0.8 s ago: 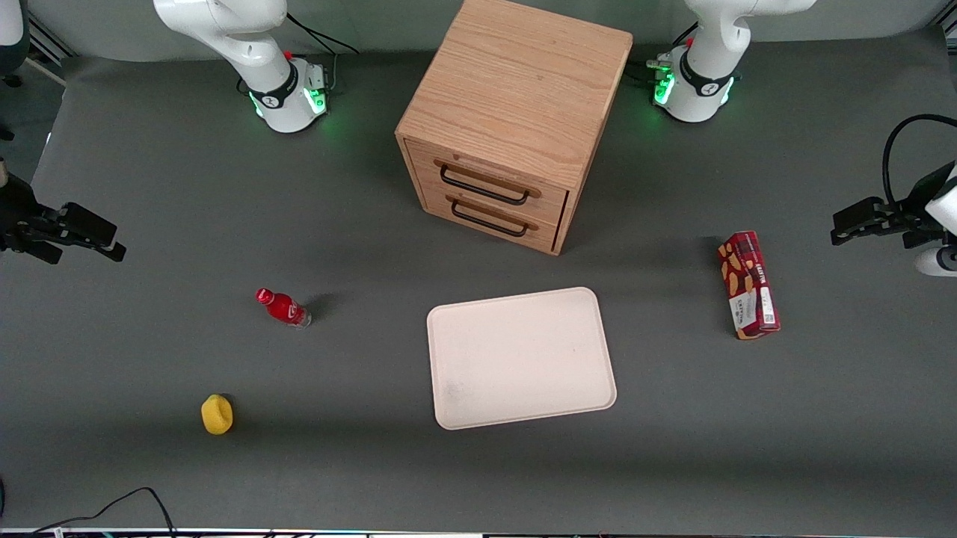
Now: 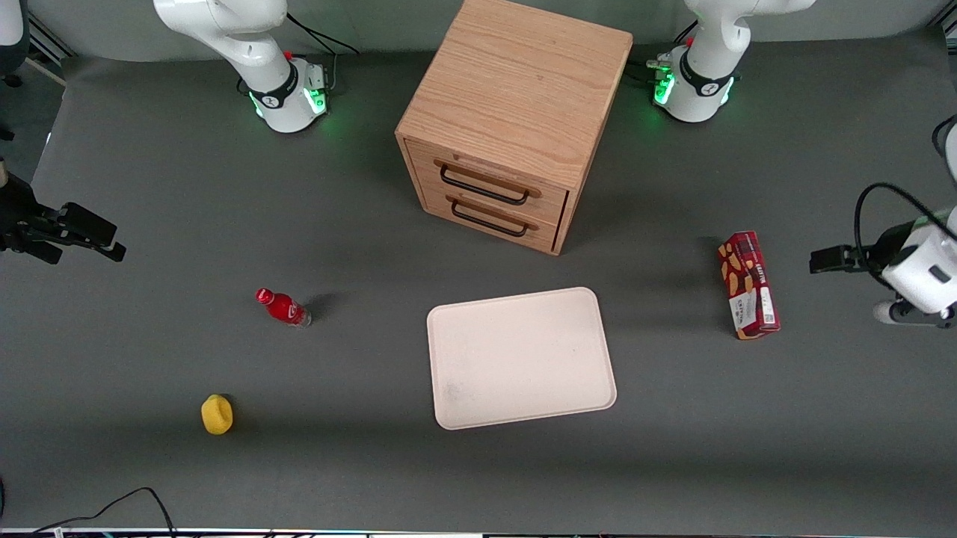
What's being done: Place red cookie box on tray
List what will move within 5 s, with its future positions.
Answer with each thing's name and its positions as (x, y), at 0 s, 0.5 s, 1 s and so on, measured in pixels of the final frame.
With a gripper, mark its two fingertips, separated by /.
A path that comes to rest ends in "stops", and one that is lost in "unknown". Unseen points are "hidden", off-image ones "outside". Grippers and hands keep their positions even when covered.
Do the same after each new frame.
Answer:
red cookie box: (749, 285) (749, 285) (749, 285) (746, 285) (731, 288) (654, 310) (572, 336) stops
gripper: (814, 268)/(872, 270) (767, 286)/(814, 286) (748, 284)/(783, 284) (755, 284)/(759, 284) (745, 284)/(748, 284) (641, 310)/(644, 309) (572, 339)/(574, 338) (569, 344)/(580, 342) (585, 342)/(631, 330) (666, 327)/(720, 316) (815, 305)/(875, 298)

